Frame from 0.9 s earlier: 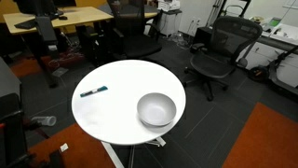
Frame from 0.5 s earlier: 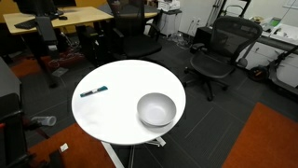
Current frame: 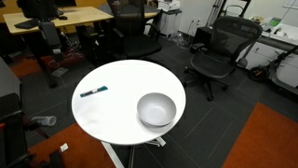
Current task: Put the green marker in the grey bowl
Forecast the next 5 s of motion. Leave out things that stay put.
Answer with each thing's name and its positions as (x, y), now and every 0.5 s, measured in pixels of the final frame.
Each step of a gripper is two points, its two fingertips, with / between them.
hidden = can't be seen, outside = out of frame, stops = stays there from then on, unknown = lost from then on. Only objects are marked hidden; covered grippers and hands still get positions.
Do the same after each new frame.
green marker: (94, 91) (94, 91) (94, 91) (94, 91) (94, 91) (94, 91) (94, 91) (94, 91) (94, 91) (94, 91) (99, 84)
gripper: (61, 60)/(56, 55) (67, 68)/(63, 60) (78, 77)/(77, 68) (96, 83)/(94, 74) (99, 86)/(97, 77) (99, 88)/(97, 79) (98, 90)/(96, 81) (97, 93)/(95, 83) (97, 95)/(95, 88) (97, 92)/(97, 90) (101, 85)/(100, 83)

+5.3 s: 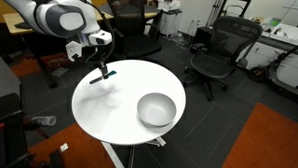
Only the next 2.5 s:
green marker: (103, 77) (118, 80) (134, 83) (149, 90) (155, 100) (155, 111)
gripper: (106, 78)/(105, 76) (120, 77)/(119, 76) (137, 84)/(136, 82) (153, 90)/(152, 88) (159, 100)/(157, 98) (164, 103)/(160, 97)

